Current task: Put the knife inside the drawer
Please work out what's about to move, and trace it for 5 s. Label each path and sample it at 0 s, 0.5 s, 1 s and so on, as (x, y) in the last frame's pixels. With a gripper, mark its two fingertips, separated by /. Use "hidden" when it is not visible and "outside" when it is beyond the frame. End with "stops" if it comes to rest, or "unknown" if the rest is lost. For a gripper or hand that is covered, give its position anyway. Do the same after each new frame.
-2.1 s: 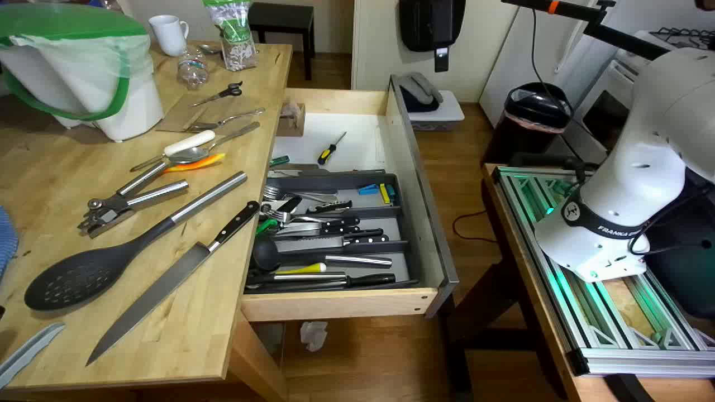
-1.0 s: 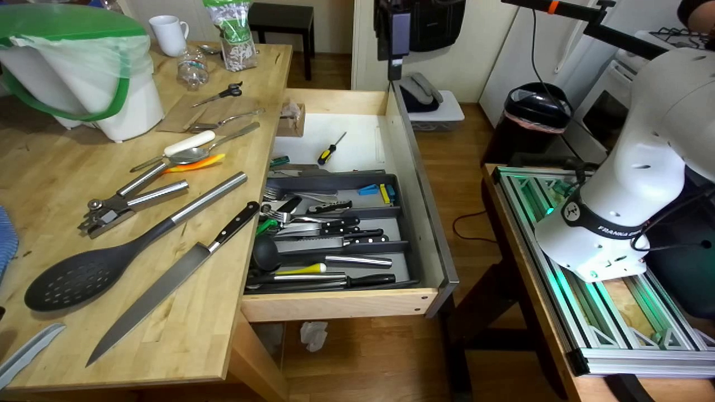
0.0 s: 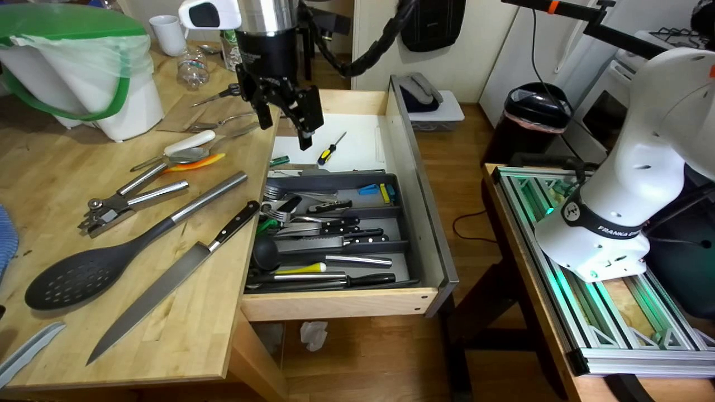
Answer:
gripper: (269, 126)/(305, 145) (269, 123)/(305, 142) (248, 145)/(288, 162) (220, 168)/(261, 186) (215, 184)/(256, 203) (212, 194)/(252, 214) (211, 205)/(253, 223) (208, 209)/(248, 226) (211, 217)/(243, 230) (223, 225)/(233, 229) (220, 229)/(231, 234)

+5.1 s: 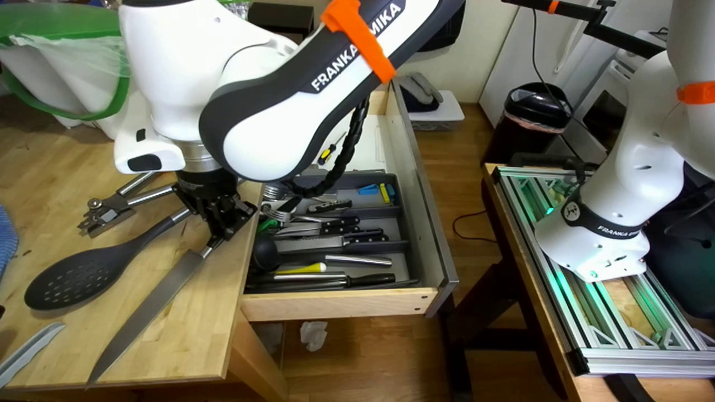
large knife with black handle: (172, 284) (171, 265) (181, 239) (182, 226) (181, 212) (191, 200) (227, 176) (273, 151) (297, 138) (299, 139) (312, 138)
gripper: (218, 230)/(229, 235) (214, 208)/(226, 214) (223, 189)/(233, 196) (218, 178)/(229, 186) (212, 166)/(222, 175) (218, 158)/(229, 168) (252, 144)/(261, 155) (304, 121)/(310, 133) (328, 112)/(333, 125) (328, 114)/(333, 127) (340, 113)/(344, 125)

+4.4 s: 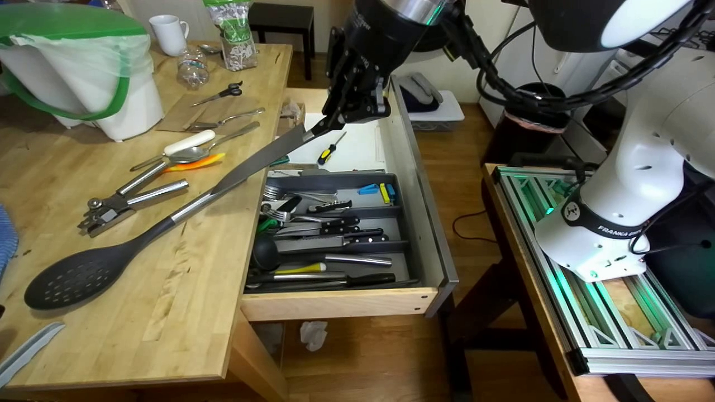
large knife with black handle: (296, 140) (309, 138) (324, 138) (346, 140) (351, 134) (349, 139) (349, 151) (349, 164) (342, 172) (337, 176) (333, 177)
gripper: (328, 114)/(333, 126) (336, 113)/(341, 126) (357, 116)/(361, 129) (380, 120)/(384, 132) (382, 112)/(385, 124) (380, 122)/(382, 133) (382, 136)/(384, 146) (378, 144)/(381, 154) (369, 156)/(372, 166) (363, 159)/(365, 168) (357, 160)/(360, 169)

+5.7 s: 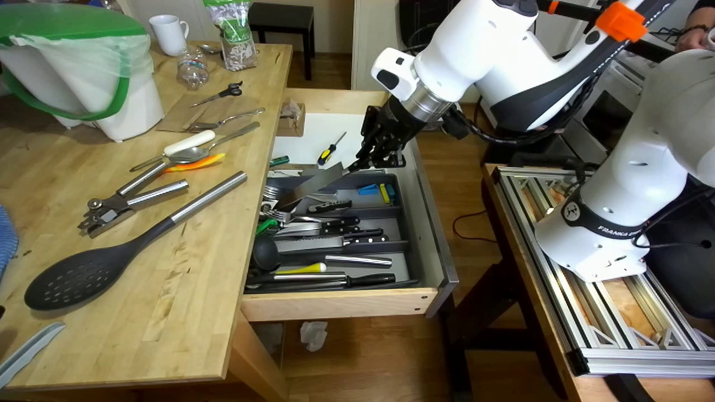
large knife with black handle: (334, 176) (335, 178) (335, 177) (333, 175) (331, 174) (330, 172) (328, 171) (325, 171) (318, 173) (312, 183) (302, 196)
gripper: (359, 159)/(363, 168) (359, 160)/(363, 169) (359, 160)/(363, 169) (358, 159)/(362, 168) (355, 155)/(359, 165) (354, 156)/(358, 165) (353, 154)/(357, 163) (349, 153)/(353, 163) (342, 155)/(347, 164) (335, 165)/(340, 174) (324, 177)/(330, 185)

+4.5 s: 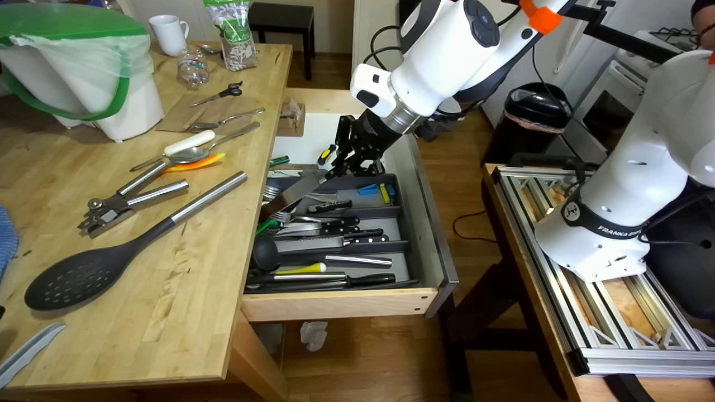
large knife with black handle: (312, 184) (301, 197) (299, 203) (297, 207) (296, 208) (297, 208) (303, 212) (312, 216) (320, 221) (326, 227) (331, 231)
gripper: (335, 166)/(340, 175) (324, 177)/(329, 186) (321, 186)/(326, 195) (325, 192)/(329, 200) (323, 194)/(327, 203) (323, 195)/(328, 203) (328, 201)/(332, 209) (337, 205)/(341, 213) (346, 213)/(350, 220) (351, 217)/(355, 224) (362, 220)/(365, 227)

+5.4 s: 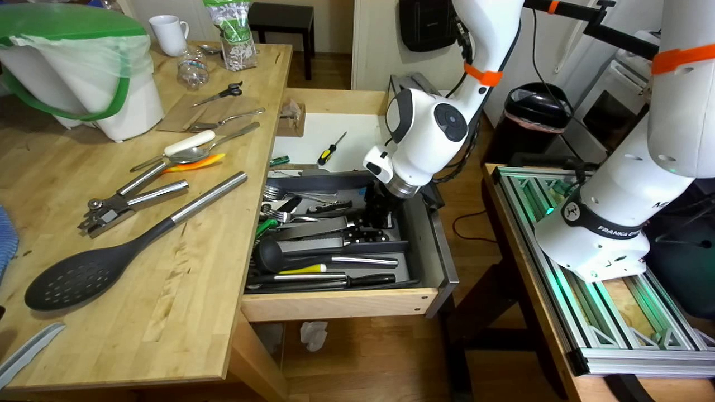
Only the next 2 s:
gripper: (364, 218)/(366, 226) (371, 225)/(373, 232) (377, 223)/(382, 236) (371, 192)/(383, 223) (376, 152)/(391, 183)

